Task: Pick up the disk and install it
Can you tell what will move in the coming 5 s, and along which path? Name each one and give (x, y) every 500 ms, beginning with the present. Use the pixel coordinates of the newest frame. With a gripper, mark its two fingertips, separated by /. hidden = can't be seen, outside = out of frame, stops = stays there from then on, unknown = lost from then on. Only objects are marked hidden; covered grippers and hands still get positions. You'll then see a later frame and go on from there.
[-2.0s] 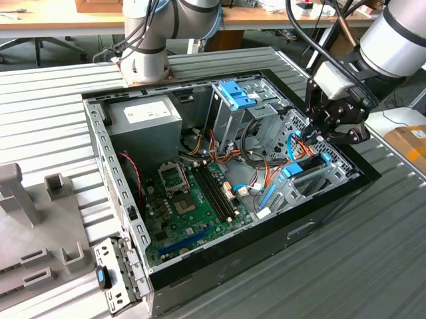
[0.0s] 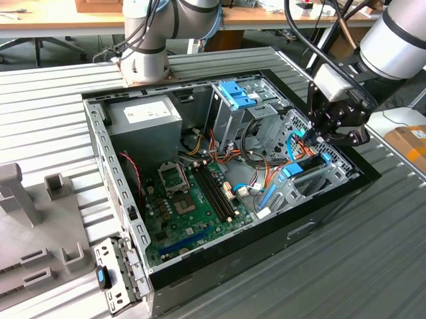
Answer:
gripper: (310, 139)/(312, 142) (314, 145)/(316, 148) (313, 149)/(315, 151) (314, 150)/(316, 153) (315, 153)/(317, 156) stops

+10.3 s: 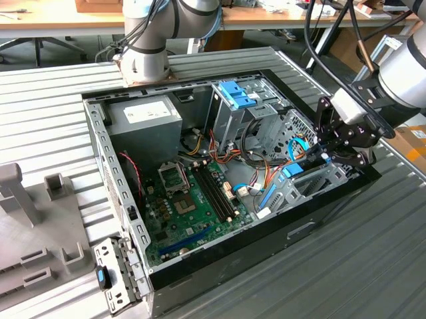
gripper: (314, 154)/(316, 157) (314, 154)/(316, 157) (314, 153)/(317, 158) (313, 152)/(317, 159) (313, 152)/(317, 159) (313, 151)/(317, 158) (314, 151)/(318, 158) (317, 150)/(321, 157) (320, 148)/(324, 154) (323, 142)/(327, 149) (323, 142)/(327, 149)

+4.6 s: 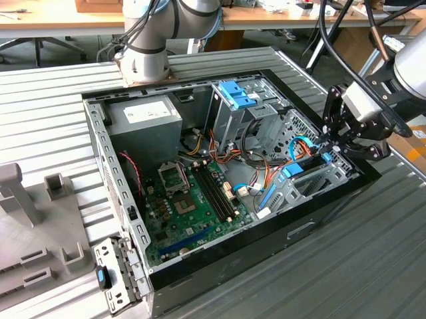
gripper: (323, 142)/(327, 149) (322, 142)/(326, 149) (321, 141)/(325, 148) (320, 144)/(324, 151) (316, 143)/(321, 151) (316, 142)/(320, 149) (317, 145)/(322, 152) (317, 143)/(322, 150) (317, 142)/(322, 149) (316, 144)/(320, 151) (315, 146)/(320, 152)

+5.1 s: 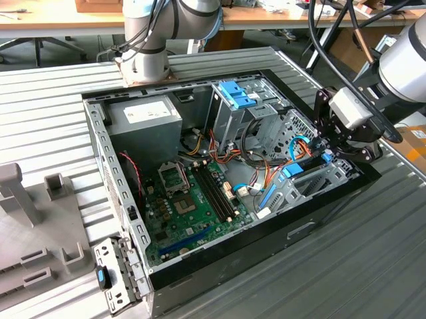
gripper: (315, 146)/(320, 152) (317, 149)/(317, 149) (317, 149)/(317, 149) (317, 149)/(317, 149) (317, 152)/(317, 153) (316, 153)/(316, 154) (314, 156)/(314, 156) (313, 158)/(313, 158) (314, 159)/(314, 159) (318, 151)/(318, 151) (321, 156)/(322, 156)

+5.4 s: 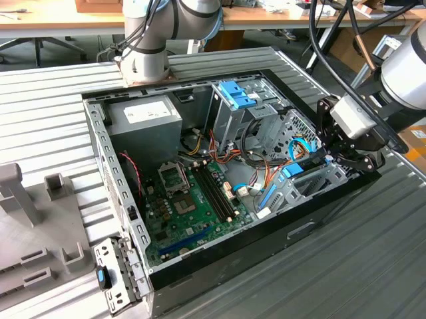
gripper: (320, 157)/(320, 158) (320, 157)/(320, 158) (313, 151)/(323, 164) (311, 152)/(321, 165) (308, 149)/(318, 162) (299, 138)/(308, 151) (301, 138)/(310, 150) (303, 135)/(312, 148) (306, 131)/(315, 144) (307, 133)/(316, 145) (308, 134)/(316, 147)

